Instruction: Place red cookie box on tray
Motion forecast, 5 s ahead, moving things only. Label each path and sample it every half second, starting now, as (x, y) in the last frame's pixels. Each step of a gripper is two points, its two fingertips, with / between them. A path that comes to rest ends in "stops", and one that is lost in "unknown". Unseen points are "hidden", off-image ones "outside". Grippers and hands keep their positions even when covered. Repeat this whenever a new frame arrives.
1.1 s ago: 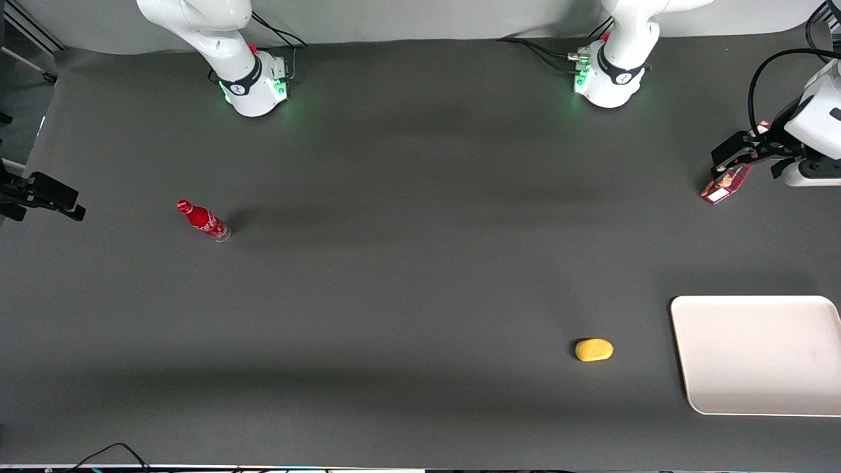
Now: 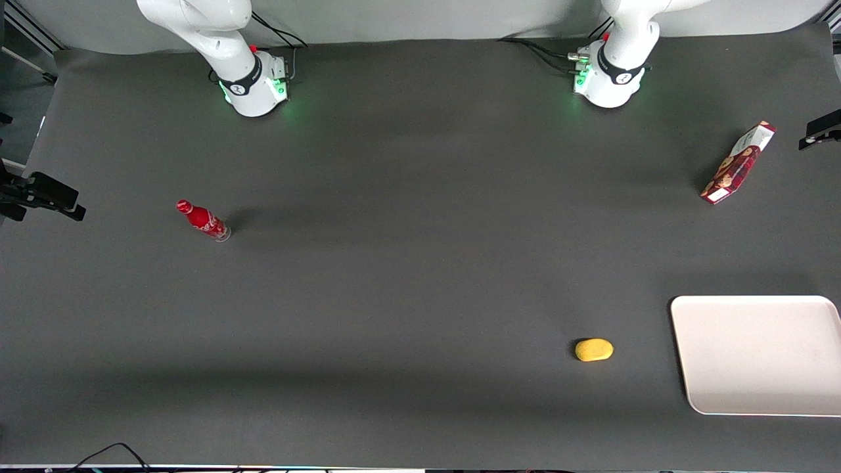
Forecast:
red cookie box: (737, 163) (737, 163) (737, 163) (737, 163) (737, 163) (737, 163) (737, 163) (752, 171) (786, 189) (820, 207) (839, 241)
gripper: (808, 144)/outside (780, 139)/(823, 150) (752, 129)/(789, 141) (742, 136)/(778, 148) (728, 141)/(762, 152) (721, 146)/(754, 157) (725, 160)/(752, 169) (734, 165)/(740, 167) (742, 169)/(746, 171) (827, 210)/(831, 210) outside

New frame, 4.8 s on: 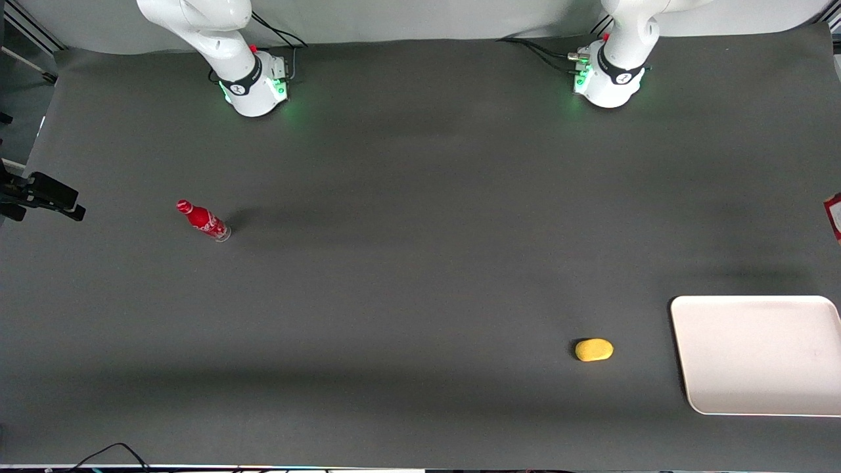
red cookie box: (840, 223) (838, 275) (837, 324) (833, 336) (829, 348) stops
gripper: outside outside outside outside outside outside outside (795, 220)/outside (733, 150)/(787, 149) (726, 132)/(780, 130) (727, 132)/(781, 130)

